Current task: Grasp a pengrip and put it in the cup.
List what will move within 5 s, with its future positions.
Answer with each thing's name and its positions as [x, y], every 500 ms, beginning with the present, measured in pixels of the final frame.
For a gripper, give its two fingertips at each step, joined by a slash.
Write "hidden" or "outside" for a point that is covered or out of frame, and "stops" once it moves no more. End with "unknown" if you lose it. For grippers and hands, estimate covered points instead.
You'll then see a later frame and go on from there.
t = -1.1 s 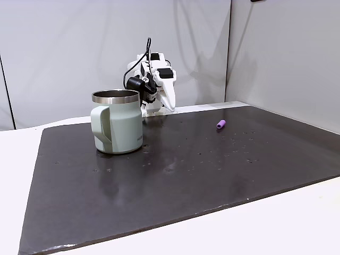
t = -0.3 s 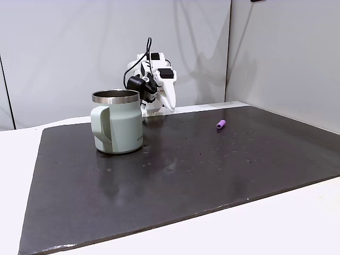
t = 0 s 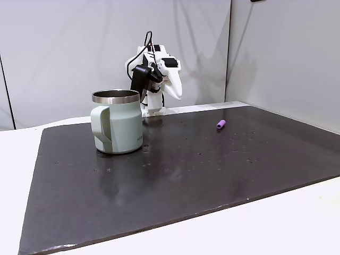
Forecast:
purple pen grip: [221, 124] [221, 124] [221, 124] [221, 124] [221, 124] [221, 124] [221, 124] [221, 124] [215, 119] [201, 102] [175, 88]
white robot gripper: [178, 99]/[180, 98] [193, 88]/[195, 87] [207, 88]/[211, 86] [215, 95]/[222, 93] [215, 105]/[225, 105] [214, 115]/[228, 117] [215, 122]/[228, 124] [216, 125]/[225, 126] [212, 120]/[219, 121] [198, 103]/[206, 104] [174, 89]/[180, 90]

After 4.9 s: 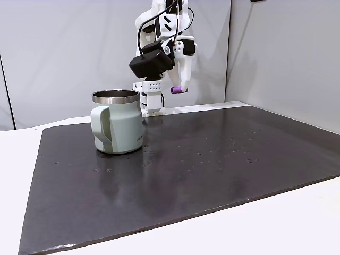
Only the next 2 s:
purple pen grip: [179, 90] [151, 77] [124, 64] [116, 60] hidden
white robot gripper: [177, 90]/[184, 92] [151, 78]/[155, 78] [124, 66]/[126, 65] [117, 62]/[118, 60] [119, 63]/[129, 50]

